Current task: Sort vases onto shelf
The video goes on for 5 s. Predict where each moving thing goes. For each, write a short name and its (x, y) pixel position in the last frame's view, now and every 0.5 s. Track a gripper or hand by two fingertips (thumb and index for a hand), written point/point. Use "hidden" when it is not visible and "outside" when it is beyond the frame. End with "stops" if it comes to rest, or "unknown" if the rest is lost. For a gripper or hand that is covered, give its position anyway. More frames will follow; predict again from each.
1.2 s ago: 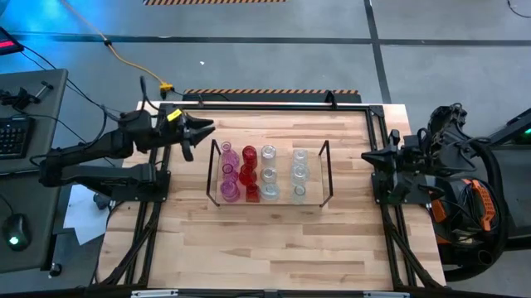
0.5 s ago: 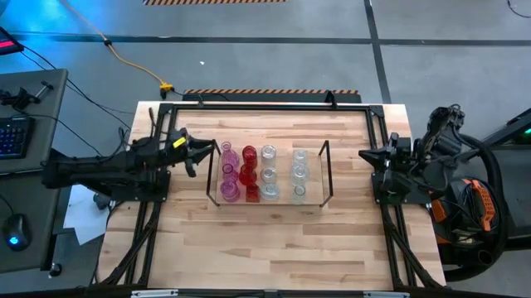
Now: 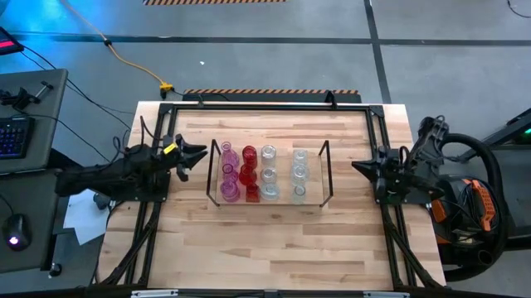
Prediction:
robot's left gripper: (207, 148)/(208, 153) (206, 149)/(206, 154) (206, 150)/(207, 155) (206, 150)/(207, 155) (206, 150)/(207, 155) (207, 160)/(207, 165) stops
robot's right gripper: (352, 164)/(352, 164) (357, 186)/(357, 186) (367, 189)/(367, 189) (359, 195)/(359, 195) (348, 188)/(348, 188) (345, 180)/(345, 180) (343, 180)/(343, 180) (343, 188)/(343, 188) stops

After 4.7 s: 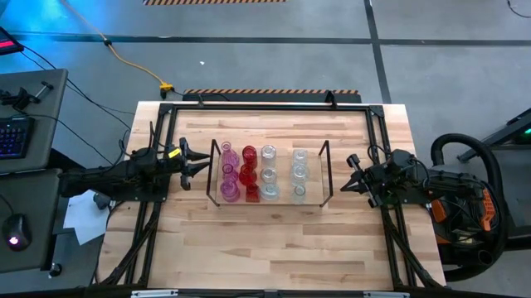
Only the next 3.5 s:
human hand: outside outside outside (0, 237)/(2, 223) (1, 233)/(9, 221) (2, 231)/(14, 220) stops

